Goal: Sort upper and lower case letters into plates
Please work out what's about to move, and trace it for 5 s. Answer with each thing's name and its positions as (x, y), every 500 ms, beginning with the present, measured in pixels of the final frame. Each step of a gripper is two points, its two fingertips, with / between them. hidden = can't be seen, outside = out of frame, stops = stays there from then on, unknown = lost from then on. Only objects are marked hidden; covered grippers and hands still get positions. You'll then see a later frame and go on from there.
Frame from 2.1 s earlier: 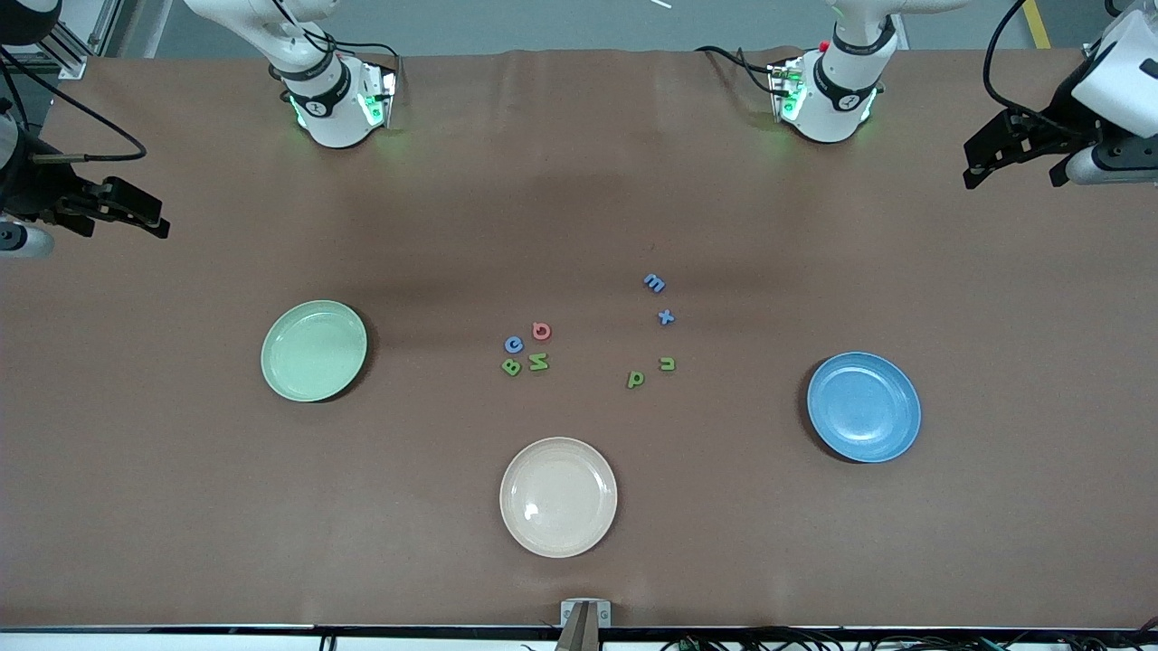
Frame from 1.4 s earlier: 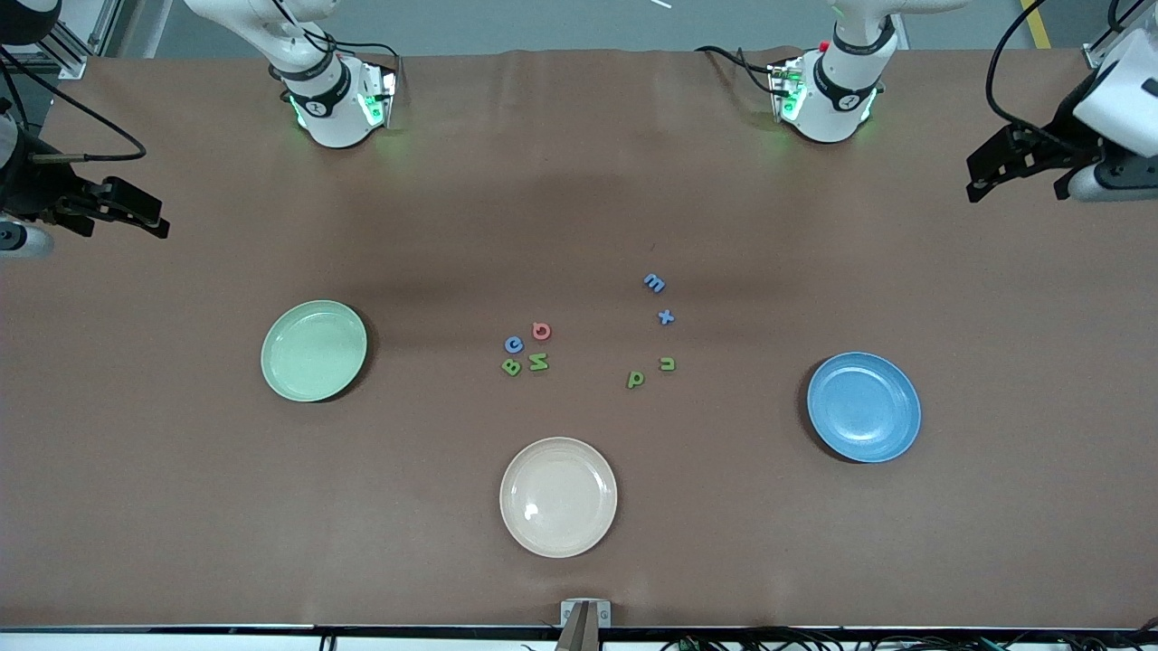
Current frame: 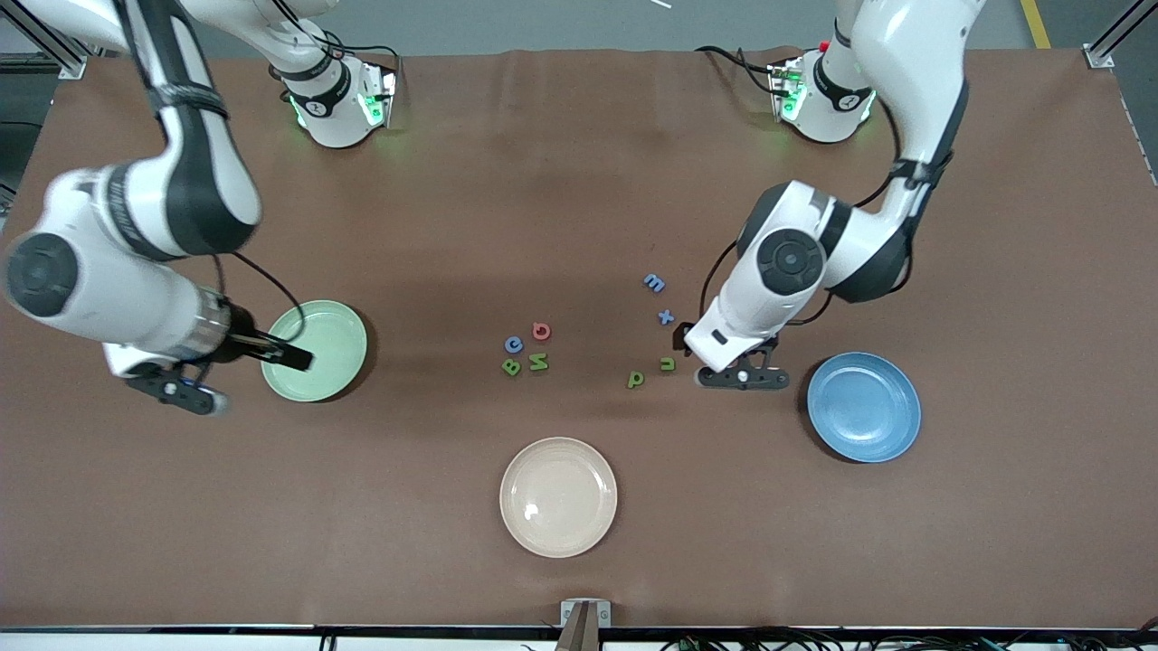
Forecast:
green letter u: (666, 363) hidden hidden hidden hidden hidden hidden hidden (881, 414) stops
robot's left gripper: (689, 352)/(740, 353) (657, 362)/(694, 361) (651, 361)/(681, 360) (655, 363)/(678, 362) (663, 371)/(677, 370) (742, 406)/(756, 404) (831, 404)/(846, 401) (862, 405)/(888, 399) (785, 409)/(832, 394) (666, 395)/(707, 372) (629, 398)/(660, 373)
robot's right gripper: (256, 343)/(307, 361) (387, 360)/(429, 385) (462, 355)/(498, 379) (484, 352)/(515, 376) (498, 357)/(520, 373) (491, 365)/(504, 375) (376, 361)/(392, 368) (321, 331)/(338, 336) (320, 323)/(336, 328) (313, 321)/(343, 329) (384, 325)/(423, 348)

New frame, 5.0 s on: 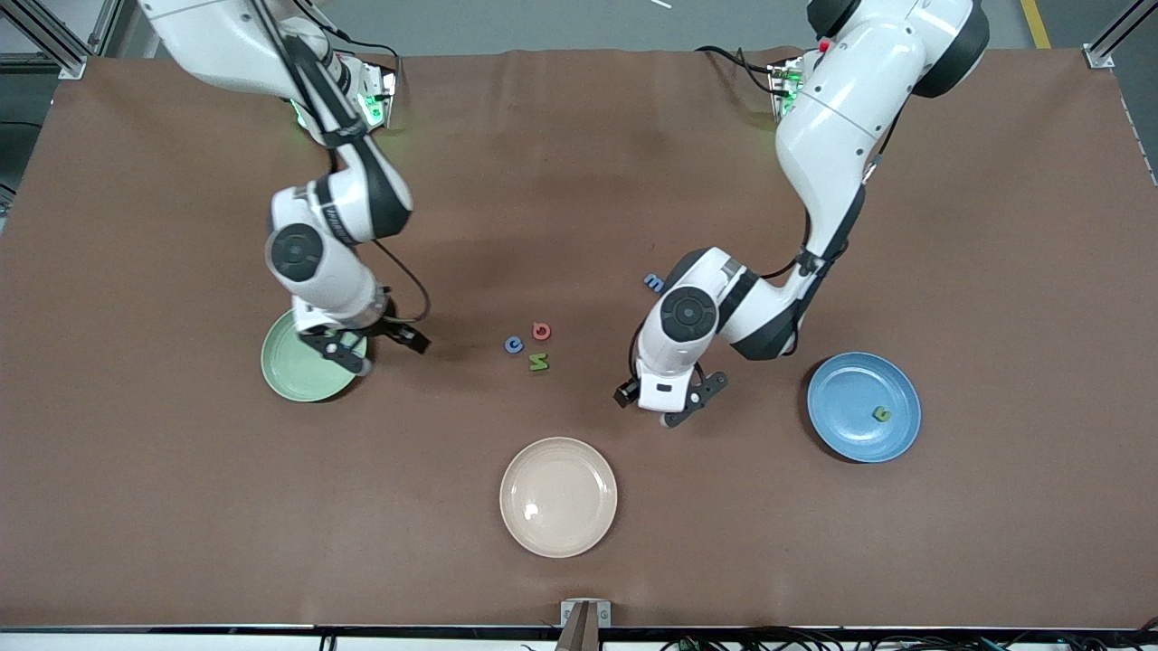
blue letter G: (514, 344) (514, 344) hidden hidden hidden hidden hidden hidden hidden hidden (346, 354)
robot's left gripper: (630, 399)/(662, 373) (617, 392)/(645, 369) (622, 391)/(645, 373) (633, 393)/(647, 382) (695, 418)/(710, 406) (774, 414)/(792, 404) (831, 404)/(850, 396) (844, 395)/(862, 388) (856, 389)/(874, 382) (885, 393)/(905, 387) (868, 399)/(914, 385)
robot's right gripper: (379, 325)/(418, 347) (478, 333)/(507, 366) (496, 326)/(520, 357) (504, 330)/(520, 350) (501, 336)/(511, 349) (397, 351)/(411, 361) (335, 363)/(349, 372) (344, 352)/(358, 360) (338, 349)/(354, 358) (329, 343)/(368, 368) (452, 342)/(483, 375)

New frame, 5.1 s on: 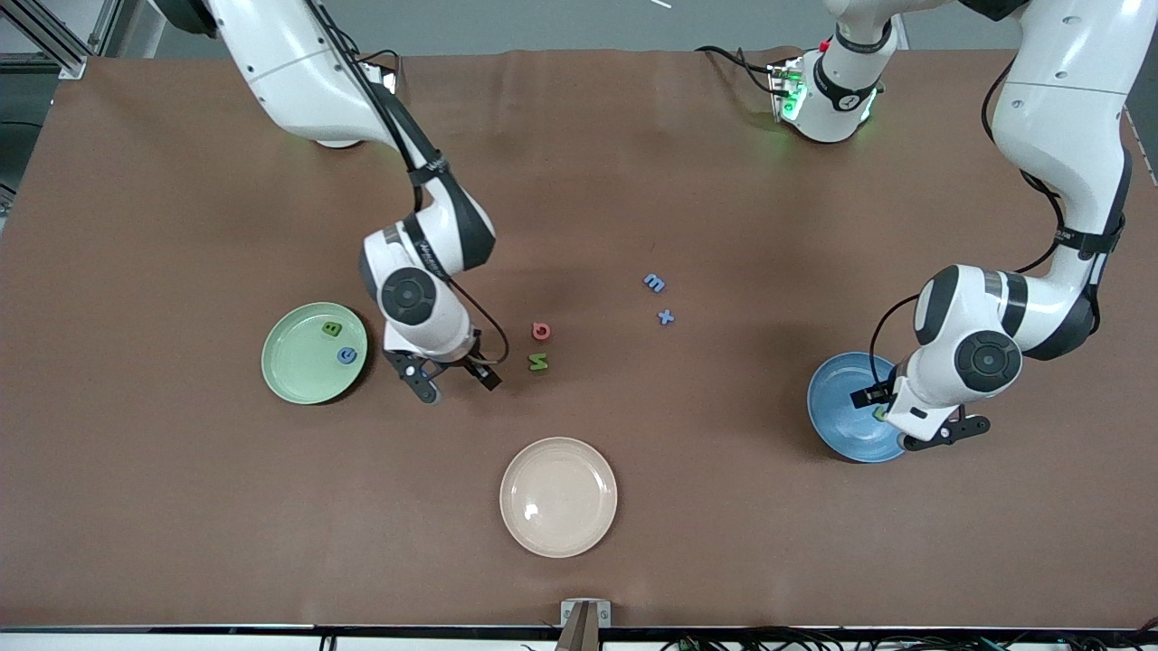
robot's left gripper: (865, 400)/(913, 385) (778, 387)/(822, 364) (697, 343)/(735, 320) (660, 320)/(691, 299) (654, 319)/(680, 303) (656, 318)/(678, 306) (657, 319)/(677, 307) (659, 317)/(674, 308) (662, 322)/(672, 316) (698, 356)/(708, 349) (769, 383)/(780, 377)
robot's right gripper: (461, 343)/(491, 377) (502, 355)/(518, 394) (520, 355)/(532, 388) (535, 346)/(547, 377) (536, 350)/(545, 375) (536, 356)/(542, 371) (504, 360)/(512, 374) (387, 353)/(400, 365) (328, 344)/(341, 353) (298, 343)/(312, 349) (286, 342)/(301, 348)

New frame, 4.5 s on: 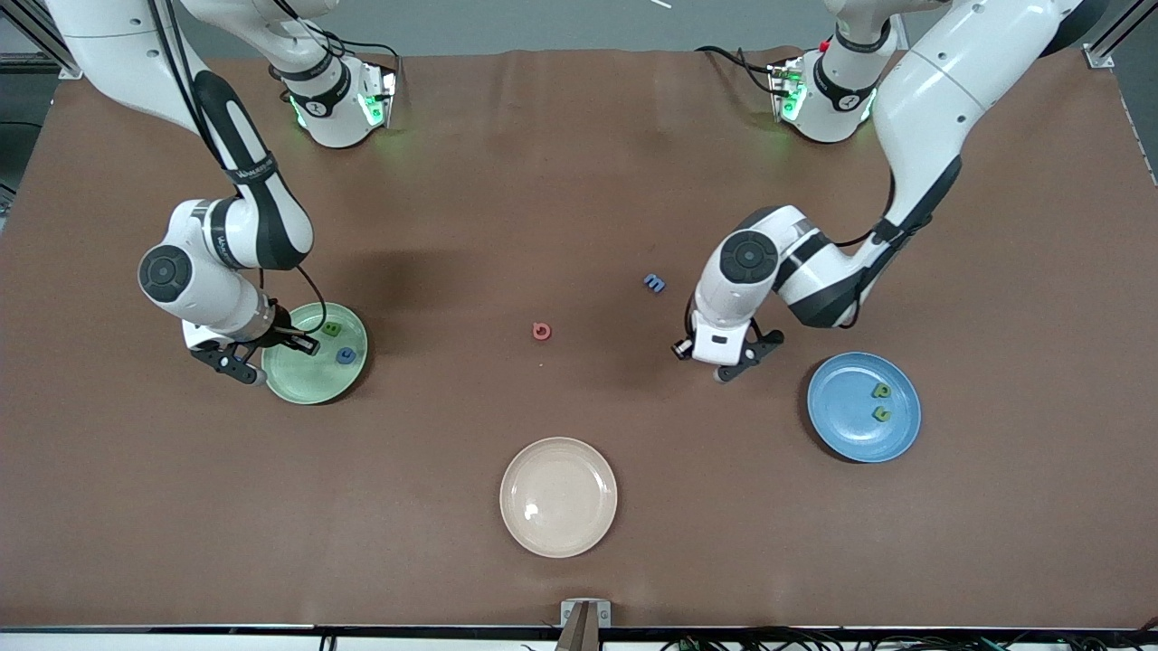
robot's left gripper: (693, 354)/(703, 347) (765, 381)/(776, 376) (809, 392)/(821, 388) (832, 395)/(844, 391) (844, 396)/(857, 392) (857, 400)/(882, 393) (790, 382)/(836, 366) (704, 331)/(742, 310) (660, 303)/(689, 280) (651, 303)/(675, 280) (647, 295)/(670, 274)
robot's right gripper: (300, 343)/(314, 349) (286, 342)/(300, 348) (286, 333)/(325, 351) (414, 321)/(446, 352) (491, 316)/(513, 354) (521, 320)/(535, 358) (535, 313)/(542, 350) (541, 315)/(546, 340) (531, 329)/(534, 345) (451, 352)/(458, 368) (367, 348)/(377, 362)

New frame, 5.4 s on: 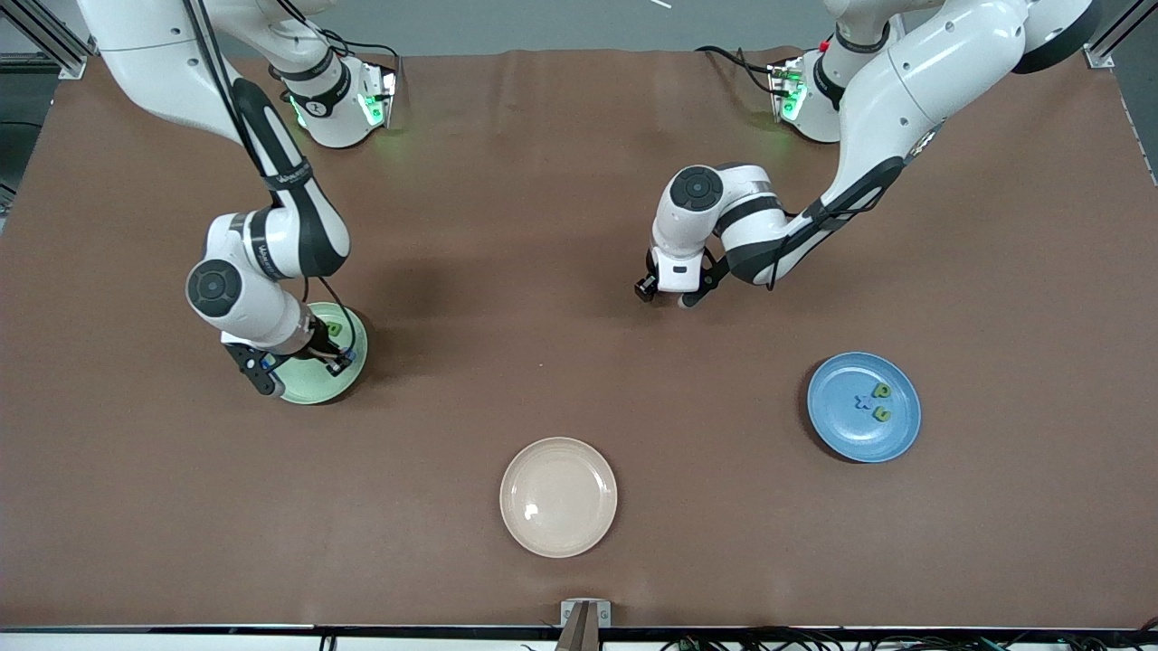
robot's left gripper: (648, 296)/(668, 277) (650, 294)/(662, 282) (651, 314)/(660, 305) (677, 342)/(687, 334) (738, 367)/(750, 361) (779, 383)/(792, 378) (823, 395)/(837, 391) (851, 399)/(865, 395) (853, 409)/(883, 400) (861, 423)/(915, 412) (903, 377)/(970, 368)
robot's right gripper: (333, 351)/(344, 363) (308, 356)/(320, 368) (314, 356)/(325, 367) (312, 353)/(331, 371) (278, 336)/(322, 355) (188, 328)/(244, 338) (107, 329)/(169, 335) (116, 322)/(179, 327) (123, 313)/(187, 315) (116, 280)/(181, 281) (103, 247)/(171, 247)

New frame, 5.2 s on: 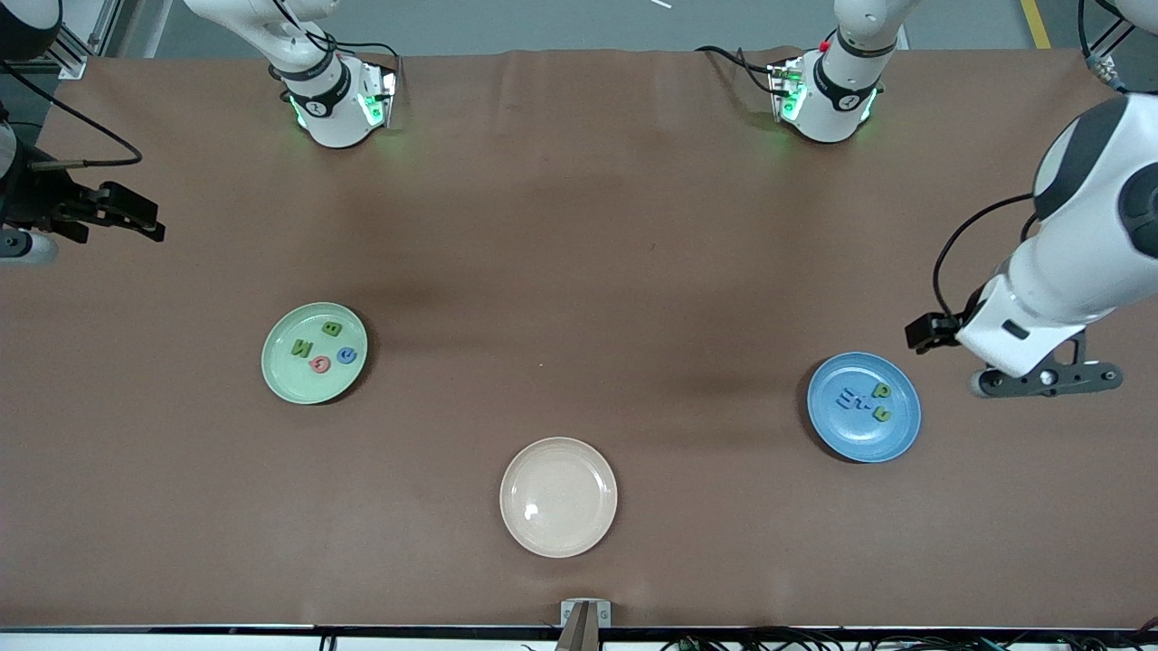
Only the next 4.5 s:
robot's left gripper: (921, 348)/(994, 342) (906, 312)/(984, 313) (878, 270)/(958, 271) (939, 253)/(1019, 249) (1004, 220)/(1086, 215) (1004, 213)/(1085, 209) (991, 195)/(1073, 192) (984, 193)/(1066, 191) (988, 190)/(1071, 188) (987, 185)/(1070, 183)
robot's right gripper: (91, 237)/(162, 235) (74, 225)/(147, 223) (69, 222)/(142, 220) (74, 221)/(144, 220) stops

